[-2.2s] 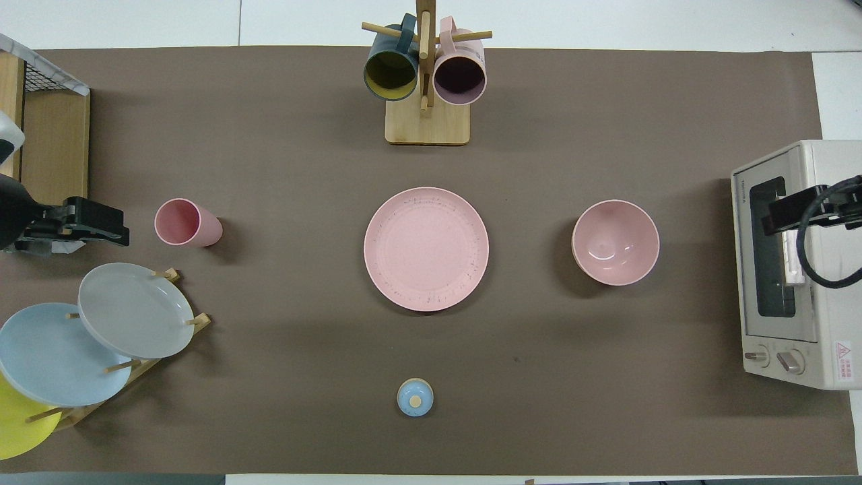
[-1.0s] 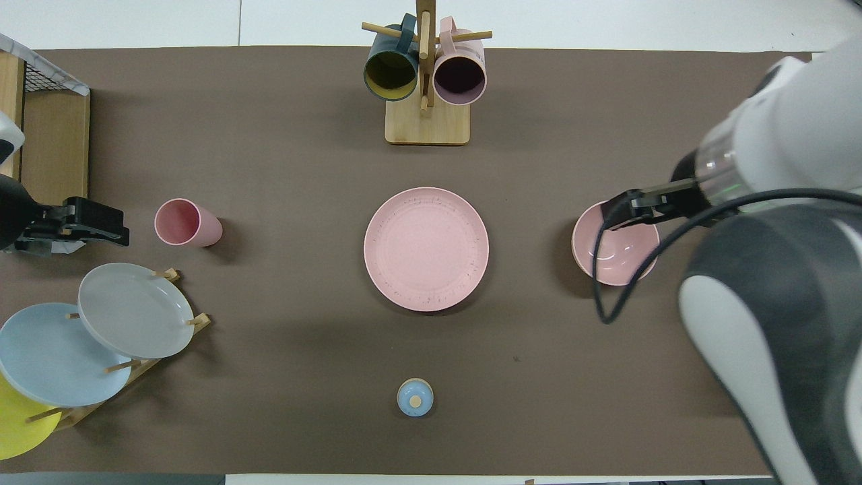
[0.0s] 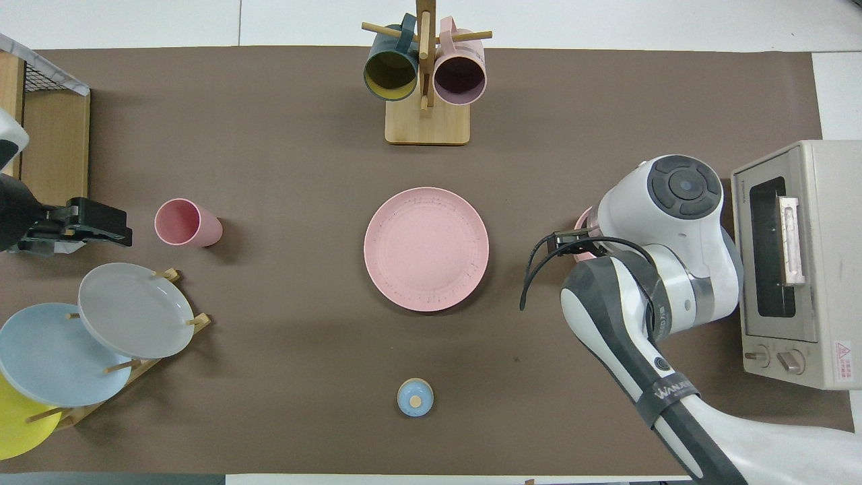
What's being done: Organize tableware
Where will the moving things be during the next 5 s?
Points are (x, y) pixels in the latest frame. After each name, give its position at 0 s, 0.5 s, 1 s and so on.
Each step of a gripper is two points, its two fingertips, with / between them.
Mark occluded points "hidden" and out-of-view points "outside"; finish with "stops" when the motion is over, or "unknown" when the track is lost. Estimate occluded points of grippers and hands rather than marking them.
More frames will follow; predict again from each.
pink bowl: (616, 243) (616, 242) (618, 241) (598, 238) hidden (442, 243) (440, 248) (431, 247) stops
pink cup: (187, 222) (187, 222) (187, 222) (187, 222) (187, 222) (187, 222) (188, 222) (187, 225) (180, 220) (205, 211) (305, 224)
robot's left gripper: (124, 236)/(50, 245) (124, 236)/(50, 245) (124, 236)/(50, 245) (127, 228)/(53, 237) (179, 191)/(119, 200) (219, 208)/(168, 215) (220, 216)/(171, 224) (212, 222)/(193, 225) (201, 218)/(198, 218) (189, 195)/(186, 196) (342, 219)/(340, 219)
robot's right gripper: (604, 246)/(560, 249) (596, 253)/(566, 255) (579, 255)/(573, 256) (556, 254)/(553, 254) (463, 242)/(460, 243) (402, 252)/(399, 253) (400, 253)/(397, 254) (392, 256)/(389, 257) (403, 250)/(373, 253) (518, 199)/(458, 201) (721, 195)/(646, 200)

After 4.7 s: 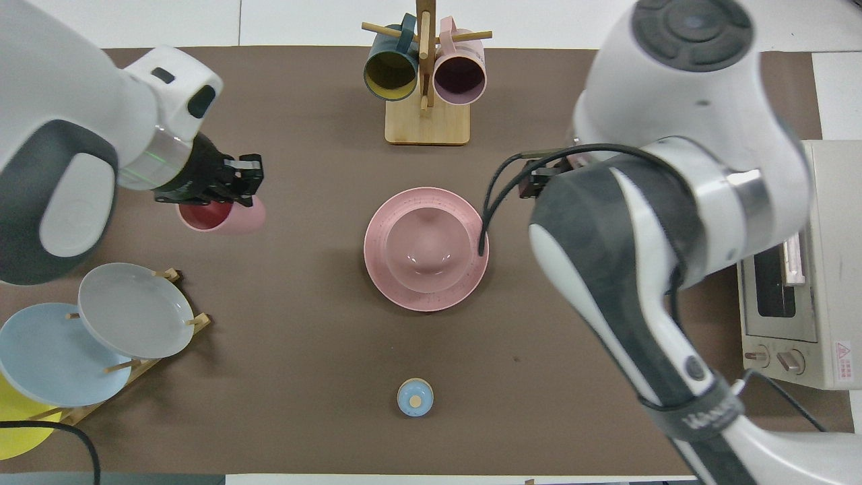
pink cup: (220, 206) (385, 240) hidden hidden hidden (426, 243) stops
robot's left gripper: (246, 197)/(243, 198) (404, 233)/(401, 234) (439, 233)/(436, 234) (447, 230)/(444, 231) (445, 231)/(443, 232) (442, 232)/(440, 232) (458, 222)/(418, 235) (395, 203)/(335, 222) (180, 181)/(111, 195) (129, 205)/(61, 216) (132, 232)/(59, 239)
robot's right gripper: (609, 194)/(542, 197) (772, 212)/(694, 216) (795, 225)/(720, 227) (832, 232)/(756, 233) (853, 234)/(775, 235) (848, 230)/(770, 235) (855, 228)/(777, 234) stops

